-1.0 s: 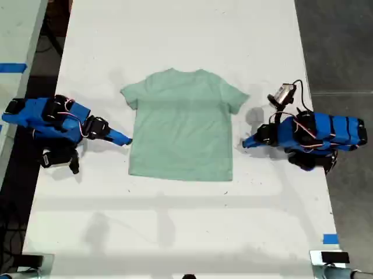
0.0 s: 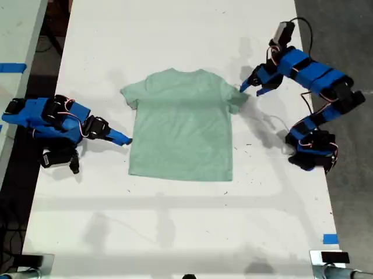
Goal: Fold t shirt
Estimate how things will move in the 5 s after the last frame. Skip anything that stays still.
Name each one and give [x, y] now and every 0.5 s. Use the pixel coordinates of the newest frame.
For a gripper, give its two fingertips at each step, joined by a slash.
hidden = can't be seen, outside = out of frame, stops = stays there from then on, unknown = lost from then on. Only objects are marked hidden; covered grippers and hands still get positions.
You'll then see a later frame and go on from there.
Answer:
robot's left gripper: [127, 145]/[130, 145] [127, 145]/[130, 145] [127, 145]/[130, 145] [127, 145]/[130, 145] [127, 145]/[130, 145] [127, 145]/[130, 145] [127, 145]/[130, 145] [127, 145]/[130, 145] [127, 145]/[130, 145] [126, 145]/[129, 145] [127, 142]/[135, 134]
robot's right gripper: [256, 88]/[267, 93] [252, 92]/[254, 93] [195, 101]/[197, 101] [228, 106]/[229, 106] [247, 136]/[247, 136] stops

